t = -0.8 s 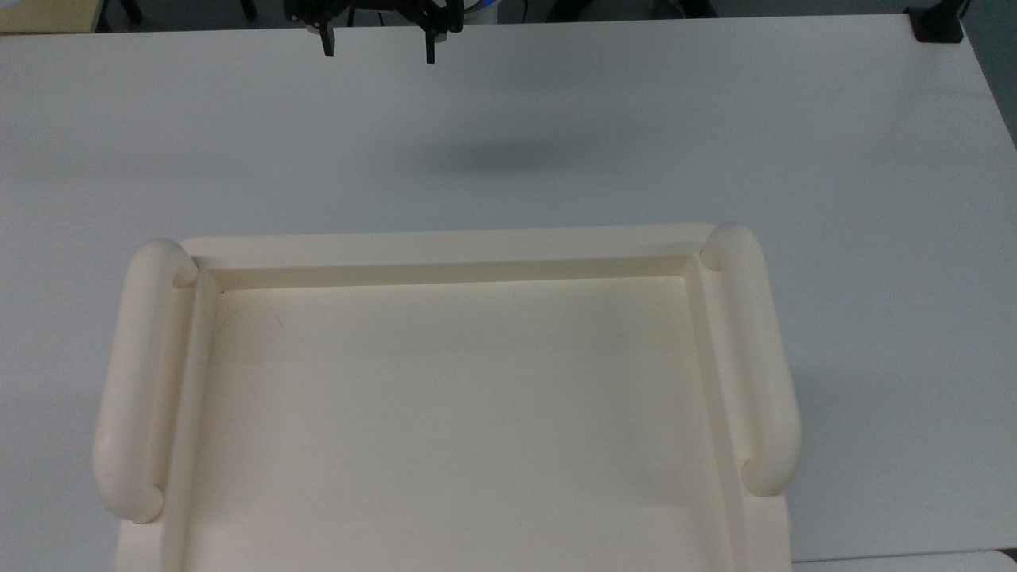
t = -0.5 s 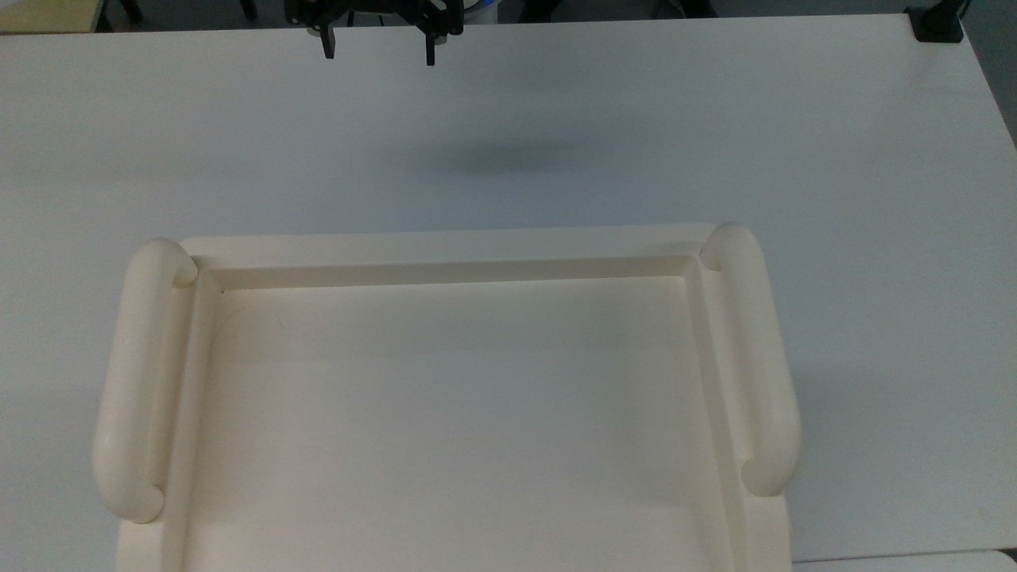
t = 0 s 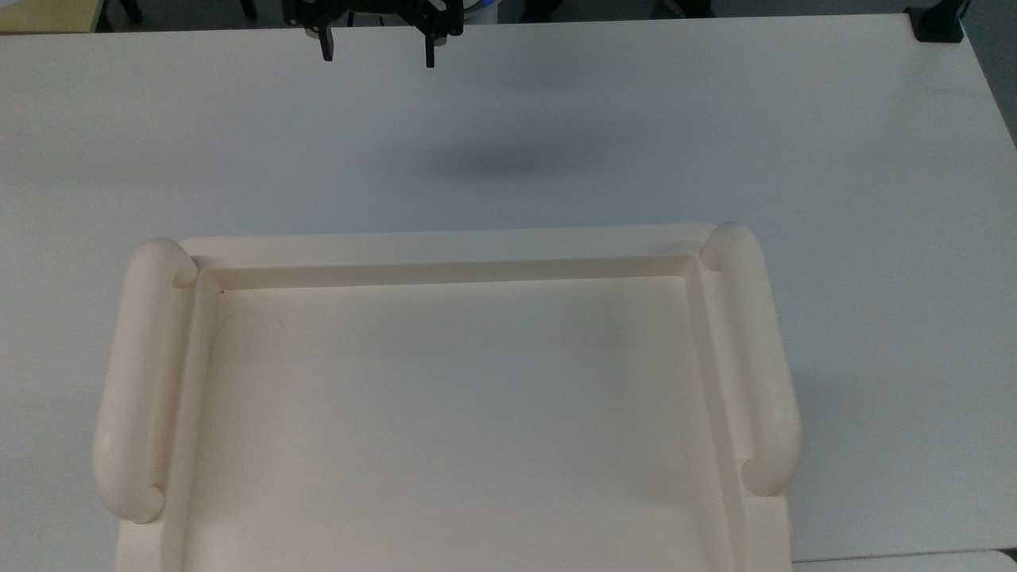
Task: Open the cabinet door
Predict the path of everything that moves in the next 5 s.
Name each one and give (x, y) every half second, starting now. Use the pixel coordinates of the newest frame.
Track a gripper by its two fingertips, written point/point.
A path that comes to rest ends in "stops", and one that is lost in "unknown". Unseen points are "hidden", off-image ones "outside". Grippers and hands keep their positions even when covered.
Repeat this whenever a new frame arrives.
gripper: (337, 59)/(429, 66) (410, 111)/(508, 110) (487, 193)/(593, 184) (527, 263)/(635, 257) (572, 265)/(670, 258) (581, 279)/(647, 275) (580, 292)/(642, 288) (596, 286)/(615, 285) (588, 253)/(606, 253) (480, 140)/(568, 148) (454, 39)/(560, 46)

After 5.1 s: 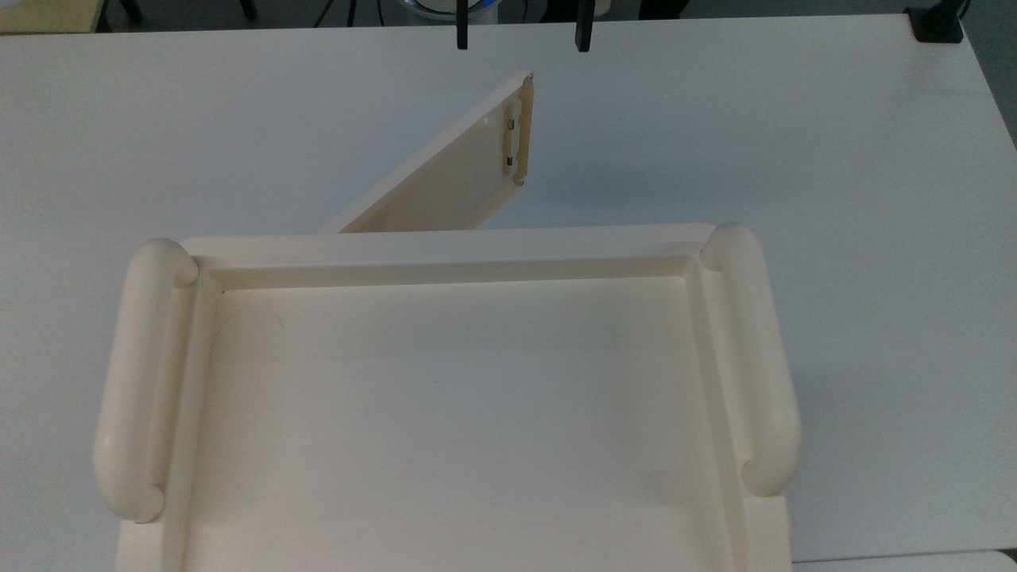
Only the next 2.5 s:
cream cabinet door: (415, 221) (400, 211) (331, 190) (242, 197) (272, 188) (286, 186)
gripper: (467, 46)/(577, 50) (517, 113)/(622, 111) (419, 107)/(519, 114) (410, 105)/(506, 113) (380, 93)/(470, 103) (354, 86)/(443, 96)

